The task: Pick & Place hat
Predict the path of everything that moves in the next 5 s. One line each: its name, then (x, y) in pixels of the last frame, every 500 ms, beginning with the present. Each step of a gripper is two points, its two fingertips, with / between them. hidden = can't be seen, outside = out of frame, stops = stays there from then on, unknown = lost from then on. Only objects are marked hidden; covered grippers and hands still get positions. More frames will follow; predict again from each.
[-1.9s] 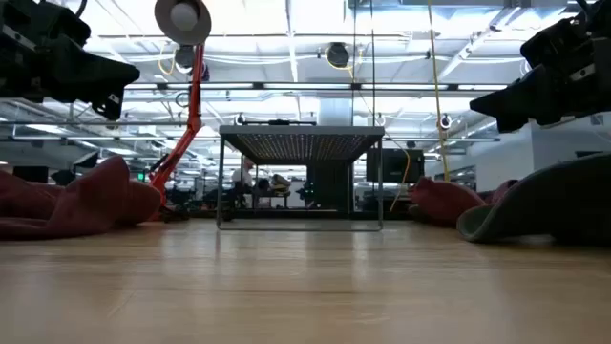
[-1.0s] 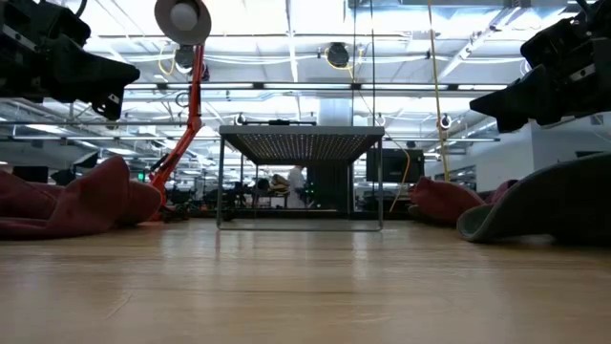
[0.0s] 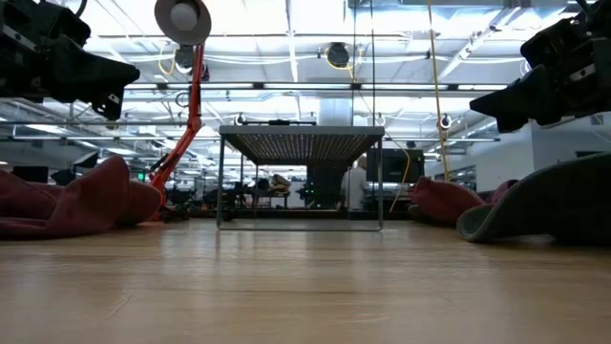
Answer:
robot's left gripper: (148, 74)/(146, 72) (149, 74)/(146, 72) (148, 74)/(146, 72) (149, 71)/(146, 68) (150, 64)/(148, 61) (167, 47)/(166, 44) (212, 20)/(213, 16) outside (171, 38)/(173, 35) (124, 54)/(132, 49) (104, 88)/(127, 84)

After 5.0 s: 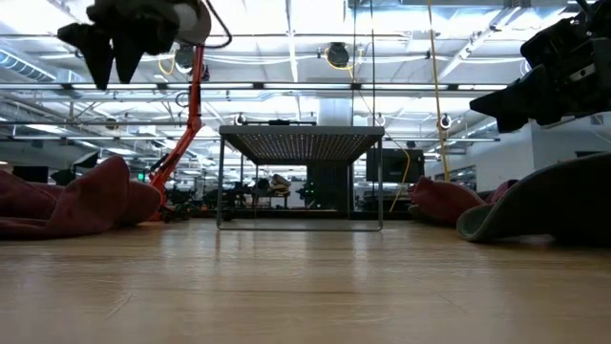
maroon fabric hat: (74, 203) (74, 203) (74, 203) (74, 203) (75, 202) (75, 192) (72, 167) (69, 142) (105, 96) (150, 45) hidden
robot's left gripper: (104, 88)/(127, 84) (74, 122)/(94, 124) (64, 153)/(86, 156) (54, 179)/(79, 181) (66, 188)/(91, 188) (79, 187)/(80, 186) (88, 175)/(88, 175) (90, 117)/(90, 117) (101, 48)/(101, 48) (146, 4)/(146, 4) outside

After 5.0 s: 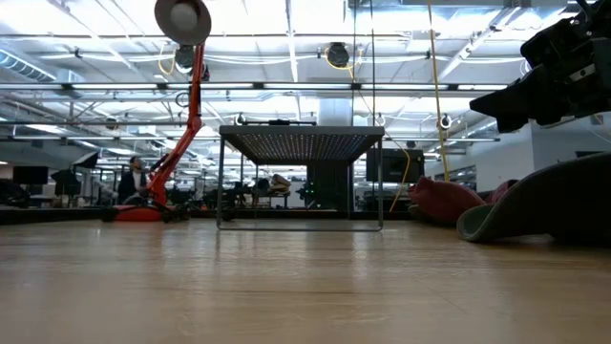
robot's right gripper: (475, 116)/(474, 116) (475, 116)/(474, 116) (468, 76)/(467, 77) (468, 39)/(468, 40) (466, 37)/(466, 38) outside/(464, 13) outside outside outside outside outside

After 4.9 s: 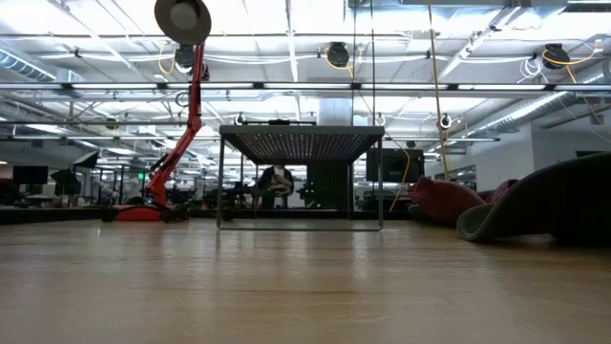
maroon fabric hat: hidden hidden hidden hidden hidden hidden (328, 10) (319, 26) (313, 47) (308, 70) (304, 94)
robot's right gripper: outside outside outside outside outside outside outside outside (315, 8)/(316, 6) (312, 40)/(313, 38) (307, 69)/(308, 67)

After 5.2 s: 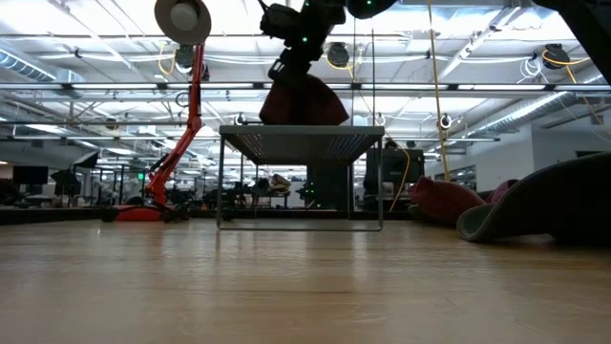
maroon fabric hat: (303, 103) (301, 107) (303, 106) (302, 101) (303, 92) (309, 97) (315, 101) (322, 101) (322, 101) (321, 103) (320, 106)
robot's right gripper: (298, 69)/(299, 67) (299, 79)/(301, 76) (304, 82)/(306, 79) (299, 82)/(303, 74) (298, 55)/(311, 42) (303, 86)/(316, 78) (315, 80)/(327, 74) (324, 74)/(335, 71) (316, 53)/(322, 58) (305, 89)/(304, 90) (284, 80)/(288, 81)

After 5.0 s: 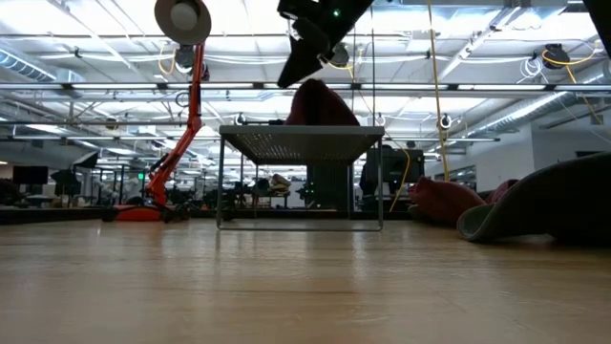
maroon fabric hat: (320, 106) (320, 106) (320, 106) (320, 106) (320, 106) (320, 106) (315, 105) (307, 103) stops
robot's left gripper: outside outside outside (258, 49)/(268, 37) (254, 84)/(267, 78) (253, 123)/(266, 119) (256, 147)/(269, 143) (255, 149)/(267, 145) (260, 146)/(273, 142) (258, 116)/(270, 110) (264, 64)/(274, 54)
robot's right gripper: (284, 80)/(288, 81) (288, 45)/(300, 54) (324, 72)/(337, 77) (336, 80)/(347, 82) (335, 105)/(346, 106) (335, 119)/(344, 119) (332, 118)/(341, 121) (323, 116)/(331, 120) (322, 116)/(330, 119) (328, 78)/(333, 82) (319, 45)/(316, 51)

